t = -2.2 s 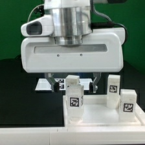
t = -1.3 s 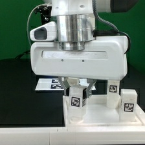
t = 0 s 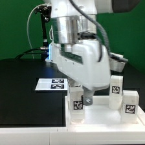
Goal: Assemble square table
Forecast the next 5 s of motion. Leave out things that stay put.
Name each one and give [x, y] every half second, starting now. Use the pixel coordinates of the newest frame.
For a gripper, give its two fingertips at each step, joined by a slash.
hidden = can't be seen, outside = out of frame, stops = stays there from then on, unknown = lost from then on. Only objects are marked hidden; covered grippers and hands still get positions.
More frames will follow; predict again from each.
white table leg with tags: [77, 105] [77, 105] [78, 105] [79, 105] [80, 105] [80, 106] [80, 106] [80, 106] [79, 106] stops
gripper: [75, 96]/[89, 103] [69, 97]/[96, 101] [65, 99]/[95, 99] [74, 99]/[86, 100] [76, 99]/[81, 103] [77, 98]/[80, 103] [70, 97]/[92, 103] [71, 98]/[100, 101] [77, 98]/[90, 101] [83, 100]/[86, 104] [85, 100]/[87, 105]

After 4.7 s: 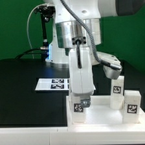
gripper: [86, 100]/[86, 105] [80, 99]/[91, 106] [72, 99]/[96, 105] [68, 101]/[97, 103] [75, 101]/[86, 104] [79, 102]/[81, 106] [76, 101]/[86, 108] [68, 100]/[94, 104] [65, 101]/[95, 101] [72, 101]/[85, 102] [74, 99]/[78, 103]

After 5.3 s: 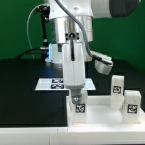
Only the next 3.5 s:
white table leg with tags: [80, 107] [80, 107] [80, 107] [80, 107] [80, 107] [79, 107] [77, 106] [76, 106]
gripper: [76, 98]/[77, 102] [79, 97]/[85, 103] [77, 99]/[101, 104] [69, 101]/[98, 102] [75, 101]/[87, 103] [77, 99]/[81, 103] [80, 99]/[80, 103] [79, 99]/[74, 103]

